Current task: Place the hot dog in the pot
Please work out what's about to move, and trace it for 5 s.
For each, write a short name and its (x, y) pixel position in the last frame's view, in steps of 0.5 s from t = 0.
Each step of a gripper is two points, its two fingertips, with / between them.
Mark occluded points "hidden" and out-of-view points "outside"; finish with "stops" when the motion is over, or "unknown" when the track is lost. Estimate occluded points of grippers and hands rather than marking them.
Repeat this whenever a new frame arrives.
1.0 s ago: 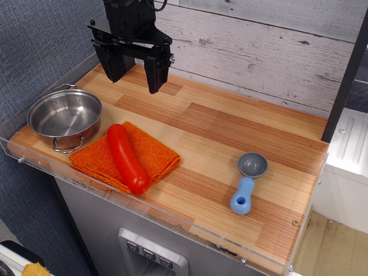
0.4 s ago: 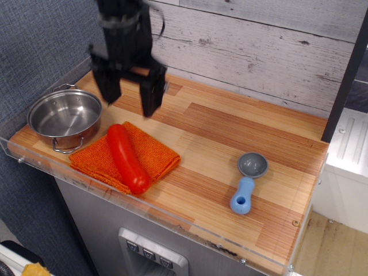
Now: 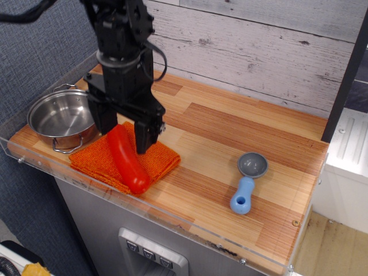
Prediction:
red hot dog: (126, 159) (126, 160) (124, 162) (124, 162) (124, 162) (125, 160) (127, 150) (141, 146) (154, 143) (158, 146) (158, 146)
orange cloth: (125, 158) (125, 158) (125, 158) (125, 158) (125, 158) (125, 158) (124, 158) (129, 159) (135, 163) stops
black robot gripper: (105, 134)/(141, 153) (110, 152)/(148, 171) (114, 149)/(151, 168) (110, 154)/(147, 174) (112, 158)/(149, 178) (108, 168)/(146, 189) (101, 182)/(133, 194) (107, 163)/(128, 172) (108, 128)/(123, 133) (80, 104)/(89, 107) (100, 128)/(109, 131)

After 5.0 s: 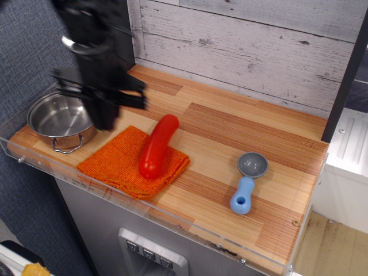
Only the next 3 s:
red hot dog: (158, 146) (158, 146) (158, 146) (155, 145) (152, 120) (100, 94) (70, 98)
black robot gripper: (100, 128)/(109, 131) (131, 136)/(163, 145) (125, 148)/(165, 162) (128, 156)/(160, 168) (125, 134)/(150, 143) (74, 111)/(100, 118) (48, 116)/(72, 120)

